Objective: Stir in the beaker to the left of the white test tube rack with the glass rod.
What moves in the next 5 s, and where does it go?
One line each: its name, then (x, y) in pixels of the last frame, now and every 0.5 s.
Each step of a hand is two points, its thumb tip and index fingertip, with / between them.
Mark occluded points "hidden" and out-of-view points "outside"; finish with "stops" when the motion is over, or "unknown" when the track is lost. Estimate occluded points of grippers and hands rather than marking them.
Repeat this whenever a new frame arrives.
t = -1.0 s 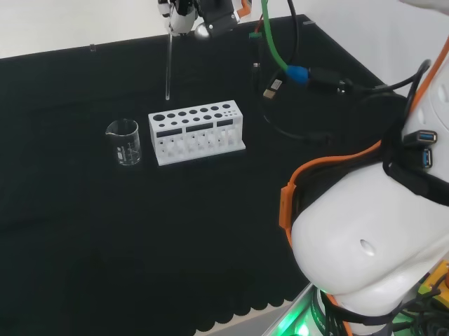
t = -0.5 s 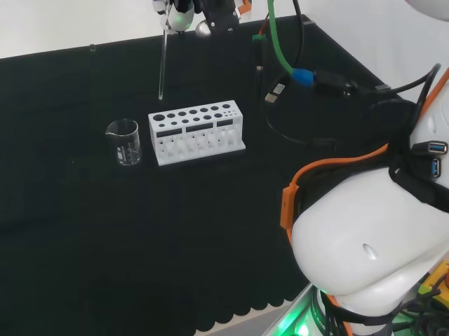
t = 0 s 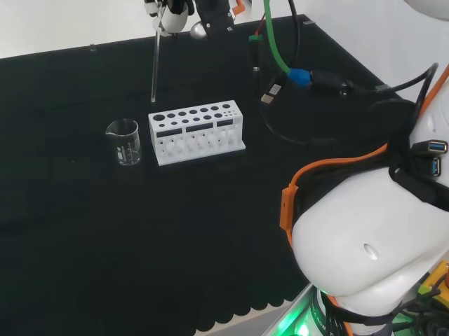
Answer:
glass rod: (156, 52) (140, 55) (123, 57) (113, 64) (113, 69) (120, 74) (121, 87) (116, 98) (113, 105) (118, 99) (130, 98)
robot hand: (161, 31)/(153, 13) (144, 33)/(136, 16) (126, 35)/(117, 18) (115, 42)/(106, 26) (114, 48)/(105, 32) (121, 54)/(112, 38) (120, 66)/(110, 50) (115, 77)/(105, 62) (111, 84)/(101, 70) (116, 77)/(106, 63) (131, 76)/(122, 62)

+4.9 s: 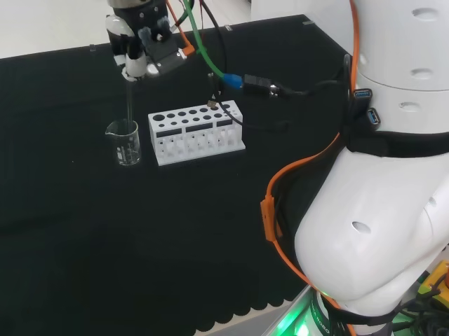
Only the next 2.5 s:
glass rod: (129, 99) (134, 95) (118, 113) (120, 109) (123, 105) (126, 102)
robot hand: (130, 77)/(121, 63) (135, 74)/(127, 60) (116, 93)/(107, 81) (118, 88)/(109, 75) (120, 83)/(110, 70) (122, 78)/(112, 64)

